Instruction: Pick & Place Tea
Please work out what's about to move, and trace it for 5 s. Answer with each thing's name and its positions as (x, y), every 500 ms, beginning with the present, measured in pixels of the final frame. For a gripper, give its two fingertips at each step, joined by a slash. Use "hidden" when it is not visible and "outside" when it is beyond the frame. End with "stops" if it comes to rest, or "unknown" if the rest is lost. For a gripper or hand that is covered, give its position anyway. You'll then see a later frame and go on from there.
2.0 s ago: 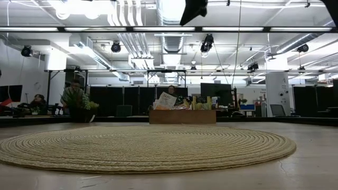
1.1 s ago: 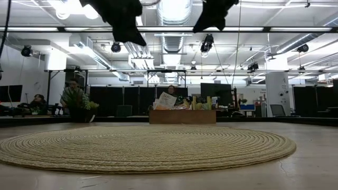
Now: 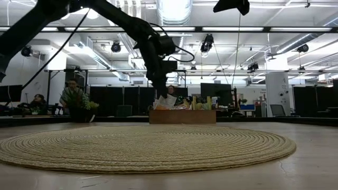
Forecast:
robot's left gripper: (166, 97)/(166, 97) (162, 109)/(162, 109) (160, 107)/(160, 107) (167, 90)/(167, 90) (165, 89)/(166, 87) (161, 97)/(162, 98) (161, 101)/(161, 102) (159, 102)/(159, 102) stops
robot's right gripper: (214, 11)/(214, 11) (215, 15)/(215, 15) (216, 16)/(216, 16) (216, 16)/(216, 16) (222, 15)/(222, 15) stops

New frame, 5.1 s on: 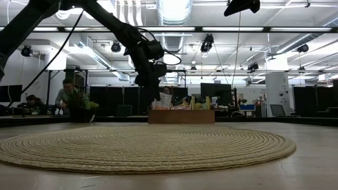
white Tazo tea packet: (162, 101) (162, 102) (163, 102) (163, 103) (163, 103) (163, 104) (161, 108) stops
robot's left gripper: (159, 100)/(159, 100) (159, 101)/(160, 101) (159, 98)/(162, 97) (166, 93)/(166, 93) (163, 99)/(163, 99) (167, 94)/(167, 94) (167, 94)/(167, 94) (166, 65)/(166, 65) (158, 33)/(158, 33) (141, 8)/(141, 8) outside
robot's right gripper: (224, 15)/(224, 15) (224, 15)/(224, 15) (224, 15)/(224, 15) (224, 15)/(224, 15) (224, 15)/(224, 15) (224, 15)/(224, 15) (224, 15)/(224, 15) (224, 17)/(224, 17) (208, 16)/(208, 16) (220, 27)/(220, 27) (218, 22)/(218, 22)

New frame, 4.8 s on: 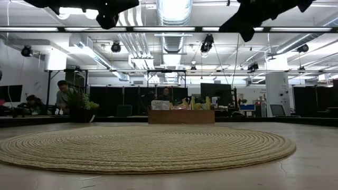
robot's left gripper: (138, 1)/(138, 1) (128, 2)/(128, 2) (133, 5)/(133, 5) (140, 19)/(140, 19) (135, 22)/(135, 22) stops
robot's right gripper: (219, 30)/(219, 30) (218, 18)/(218, 18) (211, 19)/(211, 19) (200, 37)/(200, 37) (187, 65)/(187, 65) (183, 94)/(183, 94) (181, 102)/(181, 102) (184, 105)/(184, 105) (185, 109)/(185, 109) (185, 109)/(185, 109) (181, 106)/(181, 106)

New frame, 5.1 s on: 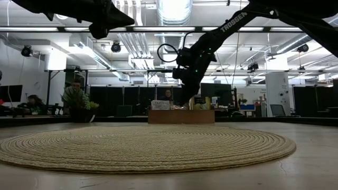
robot's right gripper: (180, 105)/(180, 105) (179, 105)/(179, 105) (179, 114)/(179, 114) (179, 107)/(179, 107) (175, 93)/(175, 93) (185, 96)/(185, 96) (187, 105)/(187, 105) (186, 105)/(186, 105) (186, 106)/(186, 106) (185, 106)/(185, 106) (186, 103)/(186, 103)

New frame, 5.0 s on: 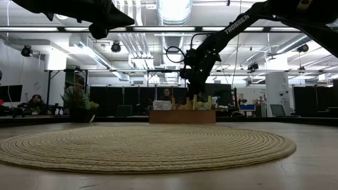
robot's right gripper: (186, 103)/(186, 103) (184, 96)/(184, 96) (179, 92)/(179, 92) (179, 99)/(179, 99) (181, 91)/(181, 91) (196, 98)/(196, 98) (203, 107)/(203, 107) (203, 105)/(203, 105) (200, 98)/(200, 98) (197, 92)/(197, 92) (193, 84)/(193, 84)

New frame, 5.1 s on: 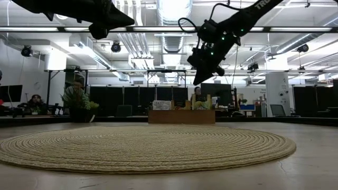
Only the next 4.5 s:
robot's left gripper: (133, 21)/(133, 20) (133, 21)/(133, 21) (133, 21)/(133, 21) (133, 21)/(133, 21) (133, 20)/(133, 20) (134, 20)/(134, 20) (134, 19)/(134, 19) (131, 27)/(131, 27) (120, 40)/(120, 40) (110, 49)/(110, 49)
robot's right gripper: (193, 85)/(193, 85) (197, 91)/(197, 91) (200, 98)/(200, 98) (199, 96)/(199, 96) (198, 92)/(198, 92) (197, 101)/(197, 101) (190, 83)/(190, 83) (190, 50)/(190, 50) (217, 48)/(217, 48) (242, 51)/(242, 51)

